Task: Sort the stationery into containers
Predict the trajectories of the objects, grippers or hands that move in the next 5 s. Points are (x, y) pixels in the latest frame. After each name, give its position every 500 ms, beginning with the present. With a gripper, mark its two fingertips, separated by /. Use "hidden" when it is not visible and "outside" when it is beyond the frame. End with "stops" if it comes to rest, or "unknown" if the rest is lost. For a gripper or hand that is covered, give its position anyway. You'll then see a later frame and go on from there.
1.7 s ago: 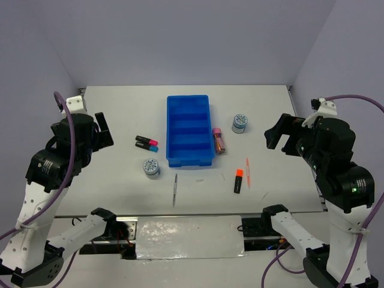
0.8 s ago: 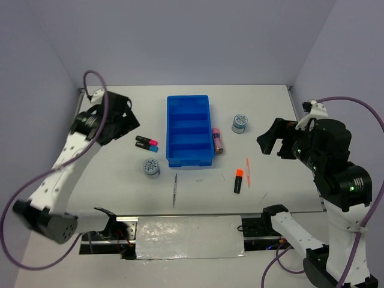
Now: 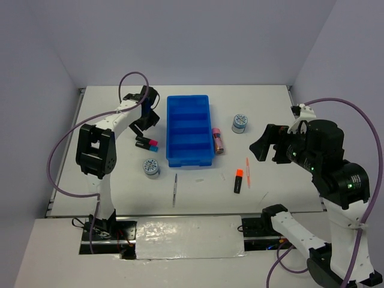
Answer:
pink-capped black highlighter: (146, 140) (146, 140) (146, 140) (147, 138) (146, 134) (151, 113) (173, 91) (193, 99) (194, 107) stops
robot's left gripper: (141, 136)/(153, 125) (145, 140)/(155, 132) (145, 142)/(154, 133) (145, 142)/(153, 135) (147, 139)/(152, 135) (145, 121)/(150, 117) (184, 91)/(187, 85) (194, 99)/(195, 93) (193, 108)/(197, 94) (172, 103)/(179, 84) (137, 147)/(145, 132)
robot's right gripper: (249, 144)/(272, 144) (246, 142)/(268, 143) (245, 141)/(268, 142) (245, 141)/(268, 142) (246, 143)/(268, 143) (248, 141)/(271, 143) (252, 137)/(275, 140) (254, 139)/(276, 142) (252, 140)/(274, 142) (246, 139)/(268, 141) (237, 136)/(258, 138)

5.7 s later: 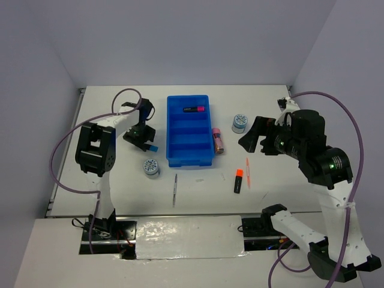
blue-capped black highlighter: (146, 146) (143, 146) (165, 115) (185, 99) (187, 110) stops
orange-capped black highlighter: (238, 181) (238, 181) (238, 181) (238, 181) (238, 181) (238, 181) (238, 181) (238, 181) (238, 181) (226, 129) (202, 109)
robot's left gripper: (144, 151)/(151, 141) (144, 151)/(148, 146) (159, 107)/(162, 101) (186, 101)/(188, 95) (186, 104)/(191, 89) (167, 79)/(181, 64) (126, 126)/(147, 120) (124, 134)/(146, 130) (124, 138)/(146, 135) (121, 139)/(144, 136) (120, 138)/(143, 134)
robot's right gripper: (239, 139)/(260, 141) (245, 141)/(266, 142) (243, 141)/(265, 143) (244, 140)/(265, 142) (243, 139)/(264, 140) (236, 158)/(253, 162) (229, 171)/(242, 173) (231, 180)/(245, 183) (235, 182)/(241, 183) (228, 138)/(235, 138) (191, 108)/(195, 112)

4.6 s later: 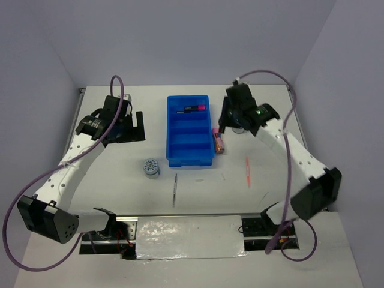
orange-capped black highlighter: (224, 121) (198, 107) (189, 102) (190, 110) stops
thin blue-grey pen: (175, 190) (175, 190) (175, 190) (175, 190) (175, 190) (175, 190) (174, 190) (170, 193) (156, 175) (148, 167) (146, 169)
robot's left gripper: (121, 139)/(143, 137) (120, 137)/(142, 134) (116, 143)/(139, 140) (115, 144)/(138, 143) (137, 159)/(160, 159) (163, 184)/(182, 187) (168, 190)/(180, 192) (169, 199)/(169, 199) (152, 173)/(152, 173) (148, 167)/(149, 167) (146, 170)/(146, 170)
robot's right gripper: (220, 121)/(226, 122) (187, 101)/(191, 106) (186, 97)/(190, 102) (181, 86)/(190, 98) (207, 105)/(224, 111) (230, 148)/(249, 152) (237, 154)/(256, 158) (231, 157)/(251, 164) (202, 170)/(216, 179) (190, 170)/(199, 179) (195, 175)/(202, 184)

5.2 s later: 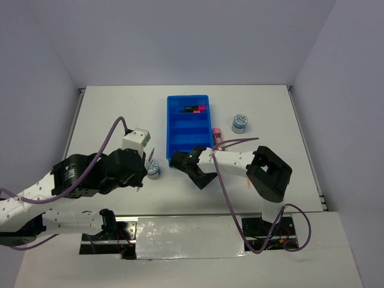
thin blue-grey pen: (146, 170) (146, 170) (152, 170) (169, 168) (197, 161) (205, 157) (205, 156) stops
small clear pen cap: hidden hidden hidden hidden (217, 113) (210, 123) (210, 127) (210, 127) (209, 128) stops
robot's left gripper: (146, 171)/(146, 171) (146, 171)/(146, 171) (147, 171)/(147, 171) (175, 172)/(175, 172) (204, 161)/(204, 161) (205, 158)/(205, 158) (205, 157)/(205, 157) (205, 157)/(205, 157) (205, 156)/(205, 156) (204, 154)/(204, 154) (205, 152)/(205, 152)
robot's right gripper: (197, 176)/(204, 184) (201, 179)/(204, 183) (203, 182)/(204, 183) (210, 143)/(211, 144) (217, 108)/(219, 108) (209, 119)/(210, 119) (209, 123)/(210, 123) (209, 122)/(211, 122) (208, 123)/(209, 123) (208, 128)/(209, 128) (208, 129)/(209, 129)

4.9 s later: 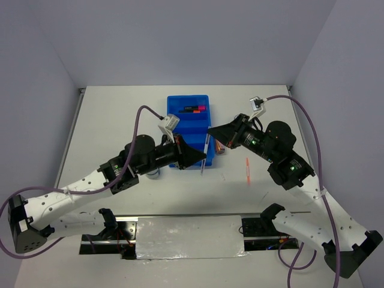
robot's left gripper: (204, 153)/(205, 153) (204, 150)/(204, 150) (208, 148)/(208, 148) (209, 146)/(211, 148) (209, 138)/(213, 140) (208, 140)/(214, 144) (206, 149)/(212, 153) (212, 155)/(212, 155) (214, 154)/(214, 154) (214, 149)/(214, 149) (211, 149)/(211, 149)

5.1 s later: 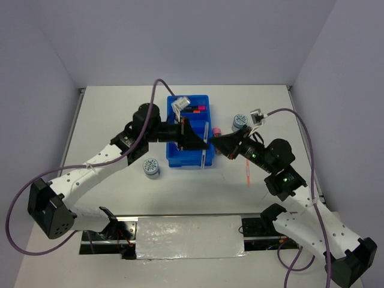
thin blue-grey pen: (205, 147) (199, 119) (202, 150) (202, 152) (200, 145) (193, 124) (188, 119) stops
small clear pen cap: (207, 127) (198, 98) (206, 134) (206, 135) (206, 128) (203, 110) hidden hidden (200, 120) stops
robot's left gripper: (207, 145)/(208, 145) (203, 116)/(203, 117) (206, 149)/(206, 149) (205, 150)/(205, 151) (204, 149)/(204, 150) (194, 129)/(194, 129) (191, 112)/(191, 113) (187, 111)/(190, 116) (180, 100)/(193, 114) (152, 96)/(169, 94) (133, 127)/(153, 122)
robot's right gripper: (209, 138)/(209, 138) (206, 160)/(208, 159) (200, 132)/(208, 124) (200, 129)/(200, 129) (202, 132)/(203, 131) (236, 110)/(250, 108) (244, 127)/(260, 127) (240, 128)/(256, 128) (234, 127)/(252, 129) (239, 162)/(257, 167) (242, 168)/(256, 170)

